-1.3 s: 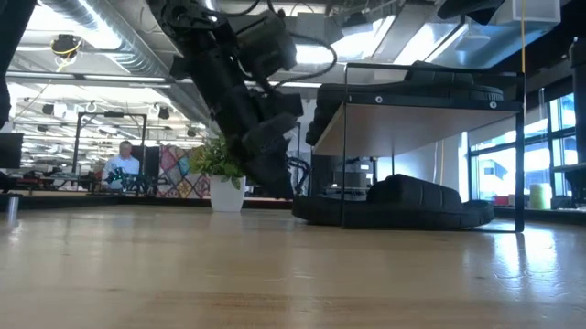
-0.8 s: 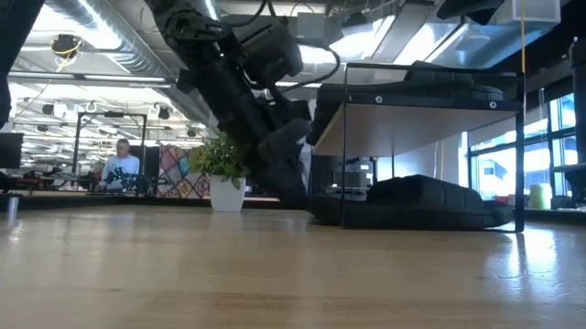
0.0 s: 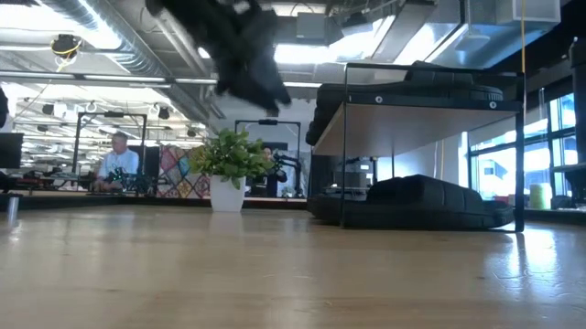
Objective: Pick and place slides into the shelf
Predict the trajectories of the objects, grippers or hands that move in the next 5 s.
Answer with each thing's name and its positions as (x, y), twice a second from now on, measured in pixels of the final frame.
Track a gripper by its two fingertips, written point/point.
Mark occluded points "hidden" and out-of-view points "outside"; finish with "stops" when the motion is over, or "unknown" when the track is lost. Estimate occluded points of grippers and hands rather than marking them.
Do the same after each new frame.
robot's left gripper: (280, 114)/(291, 107) (253, 62)/(263, 54) (211, 37)/(218, 23) (178, 61)/(180, 45) (164, 76)/(165, 60) (158, 89)/(158, 73) (155, 91)/(158, 80) stops
robot's right gripper: outside outside/(404, 6) (449, 5)/(449, 21) (470, 12)/(467, 28) (465, 25)/(462, 41) (461, 34)/(457, 50) (454, 58)/(451, 72) (448, 100)/(452, 110) stops

